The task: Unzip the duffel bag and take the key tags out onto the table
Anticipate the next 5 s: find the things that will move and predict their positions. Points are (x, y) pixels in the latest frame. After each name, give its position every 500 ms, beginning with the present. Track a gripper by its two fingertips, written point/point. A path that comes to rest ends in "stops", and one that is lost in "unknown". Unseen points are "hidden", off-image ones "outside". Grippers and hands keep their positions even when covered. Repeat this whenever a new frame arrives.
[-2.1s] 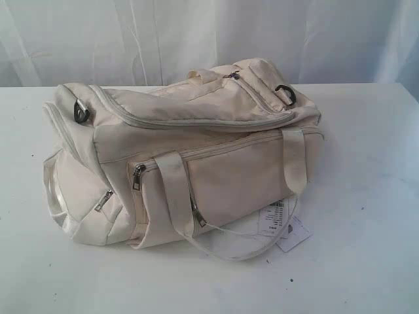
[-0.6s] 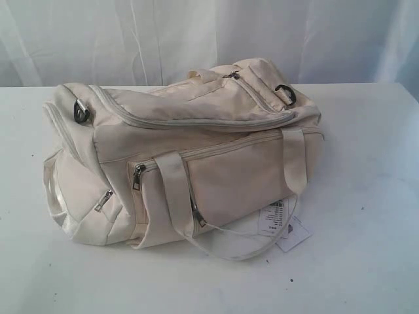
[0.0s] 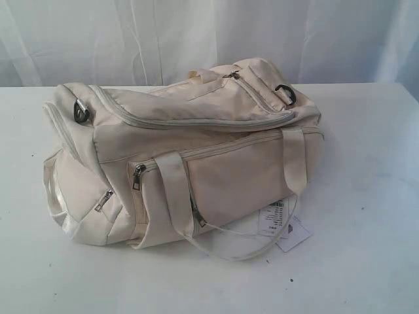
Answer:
cream duffel bag: (182, 157) (182, 157) (182, 157) (182, 157) (182, 159) (173, 169) (167, 190) (163, 212) (165, 214) stops
robot's left gripper: outside outside (128, 134)/(130, 136) (218, 97)/(238, 114) (224, 130)/(235, 143) (192, 186)/(195, 191) (185, 221)/(187, 228) (146, 253)/(146, 261) (171, 178)/(181, 214) (122, 146)/(123, 147) (183, 131)/(184, 132)
robot's right gripper: outside outside (372, 140)/(372, 140) (378, 136)/(378, 136) (379, 136)/(379, 136) (379, 136)/(379, 136) (379, 136)/(379, 136) (370, 116)/(370, 116) (307, 81)/(314, 80) (261, 107)/(284, 103) (293, 135)/(294, 135)

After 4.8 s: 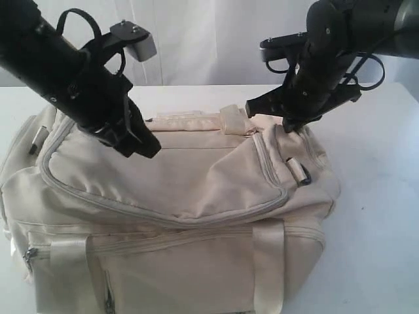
cream duffel bag: (167, 215) (169, 214) (169, 214) (169, 214) (170, 213) (170, 213) (171, 211) (174, 208) stops
robot's left gripper: (155, 150)/(156, 151) (226, 119)/(228, 119) (258, 117)/(270, 128) (243, 116)/(260, 136) (228, 119)/(251, 126) (242, 126)/(250, 127) (243, 98)/(245, 99) (238, 81)/(240, 82) (236, 75)/(238, 75) (236, 79)/(238, 80) (237, 83)/(239, 84)
robot's right gripper: (286, 132)/(287, 132) (301, 143)/(302, 143) (301, 143)/(302, 143) (301, 141)/(302, 141) (314, 142)/(315, 142) (314, 142)/(315, 142) (318, 134)/(319, 134) (318, 122)/(348, 118) (317, 77)/(321, 77) (266, 96)/(266, 96) (288, 92)/(288, 92)

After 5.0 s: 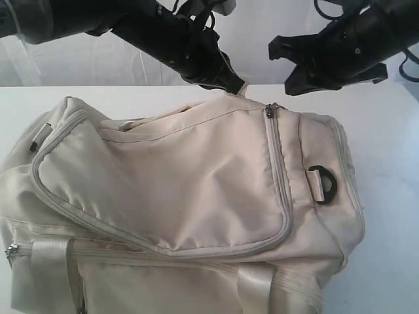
robot's left gripper: (237, 83)/(239, 84) (237, 83)/(239, 84) (237, 83)/(239, 84) (237, 83)/(239, 84) (237, 83)/(239, 84) (231, 81)/(248, 88) (249, 103)/(264, 120) (260, 112)/(274, 130) (263, 119)/(265, 121) (265, 105)/(267, 107) (268, 123)/(270, 126)
robot's right gripper: (288, 92)/(288, 92) (272, 117)/(272, 117) (265, 100)/(265, 100) (247, 118)/(247, 118) (279, 81)/(286, 81) (285, 104)/(309, 100) (304, 105)/(330, 101) (306, 106)/(332, 102) (306, 106)/(332, 102) (302, 106)/(336, 101) (311, 107)/(338, 104)

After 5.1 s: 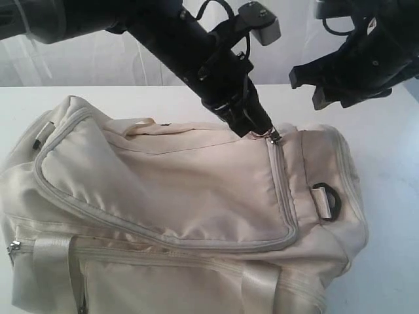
robot's left gripper: (267, 127)/(269, 129) (265, 121)/(267, 123) (263, 125)/(265, 127) (262, 128)/(264, 130) (260, 145)/(262, 147) (280, 165)/(282, 168) (275, 137)/(277, 140) (260, 151)/(277, 172) (253, 136)/(273, 166) (264, 146)/(266, 150) (270, 117)/(272, 120)
robot's right gripper: (313, 107)/(340, 105) (271, 115)/(306, 118) (238, 111)/(260, 131) (241, 127)/(241, 127) (247, 115)/(247, 115) (247, 118)/(247, 118) (257, 111)/(257, 111) stops

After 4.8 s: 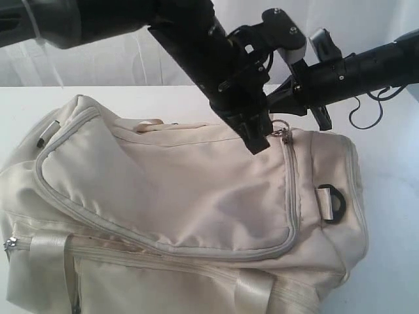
robot's left gripper: (266, 127)/(269, 131) (276, 132)/(279, 135) (291, 187)/(293, 191) (300, 261)/(302, 266) (270, 280)/(273, 286) (266, 260)/(268, 266) (287, 261)/(290, 267) (300, 232)/(303, 238) (293, 233)/(295, 238) (292, 233)/(294, 238) (290, 228)/(292, 233)
robot's right gripper: (257, 109)/(257, 109) (257, 109)/(257, 109) (257, 109)/(257, 109) (256, 109)/(257, 110) (256, 109)/(257, 110) (256, 110)/(256, 110) (261, 97)/(263, 100) (313, 67)/(330, 90) (293, 122)/(327, 137) (264, 165)/(298, 177) (276, 181)/(279, 182)

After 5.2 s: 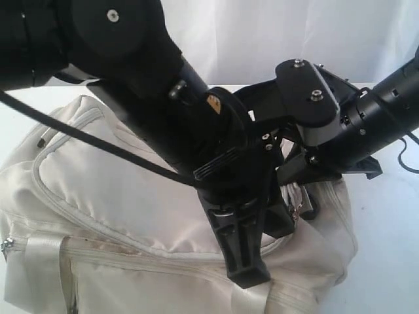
robot's left gripper: (289, 226)/(291, 231) (283, 239)/(285, 244) (266, 264)/(268, 269) (248, 261)/(249, 267) (237, 272)/(238, 278) (280, 227)/(282, 233) (275, 241)/(276, 247) (276, 225)/(277, 231) (270, 219)/(271, 225) (254, 234)/(255, 240) (247, 250)/(248, 256)
robot's right gripper: (277, 180)/(279, 181) (276, 169)/(278, 170) (283, 165)/(285, 166) (280, 163)/(282, 165) (281, 165)/(284, 166) (265, 143)/(291, 155) (275, 143)/(309, 160) (254, 181)/(290, 197) (274, 217)/(285, 220) (284, 212)/(288, 213) (285, 211)/(289, 212)

